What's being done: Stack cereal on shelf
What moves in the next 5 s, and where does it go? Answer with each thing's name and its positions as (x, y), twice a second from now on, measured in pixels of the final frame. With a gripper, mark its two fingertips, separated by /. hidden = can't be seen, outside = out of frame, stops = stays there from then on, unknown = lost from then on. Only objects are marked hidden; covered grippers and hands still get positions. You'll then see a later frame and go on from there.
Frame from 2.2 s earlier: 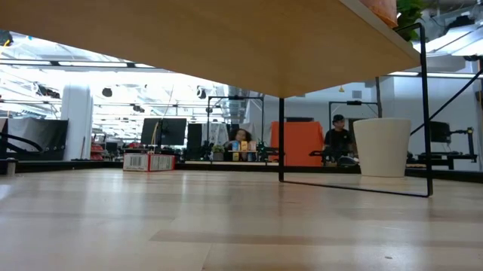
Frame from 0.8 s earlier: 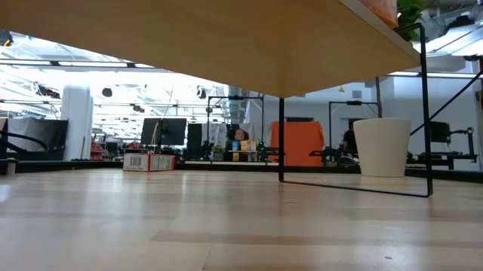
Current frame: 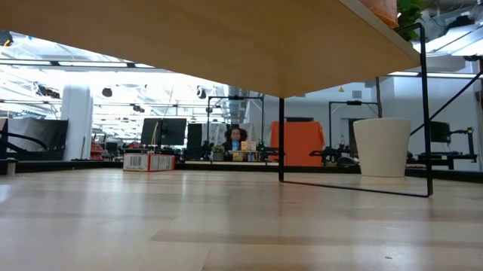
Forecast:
black robot gripper: outside outside outside outside outside outside outside outside (147, 97)/(149, 96) (135, 133)/(138, 131) (133, 148)/(136, 146)

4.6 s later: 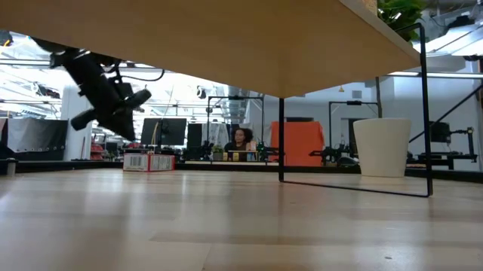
red cereal box: (149, 163) (149, 163) (149, 163) (149, 163) (149, 163) (149, 163) (149, 163) (151, 163) (152, 163) (155, 162) (162, 157)
black robot gripper: (132, 142)/(135, 139) (134, 150)/(137, 148) (132, 160)/(135, 158) (135, 146)/(138, 144) (129, 145)/(132, 142) (129, 149)/(132, 146) (132, 153)/(135, 150) (139, 158)/(142, 155) (147, 150)/(150, 148) (153, 151)/(157, 149) (159, 158)/(163, 156)

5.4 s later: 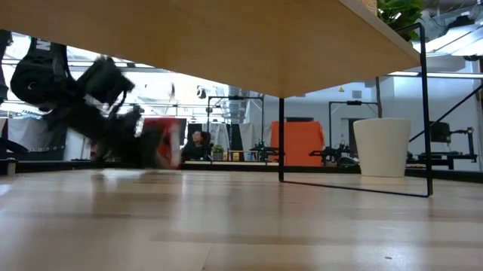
red cereal box: (162, 144) (190, 157) (190, 157) (190, 157) (190, 157) (192, 155) (198, 153) (203, 151) (209, 149) hidden hidden
black robot gripper: (157, 169)/(161, 166) (152, 173)/(155, 170) (156, 136)/(164, 129) (162, 101)/(174, 92) (178, 113)/(196, 108) (182, 138)/(204, 136) (184, 144)/(204, 143) (192, 144)/(206, 143) (199, 143)/(208, 143) outside outside

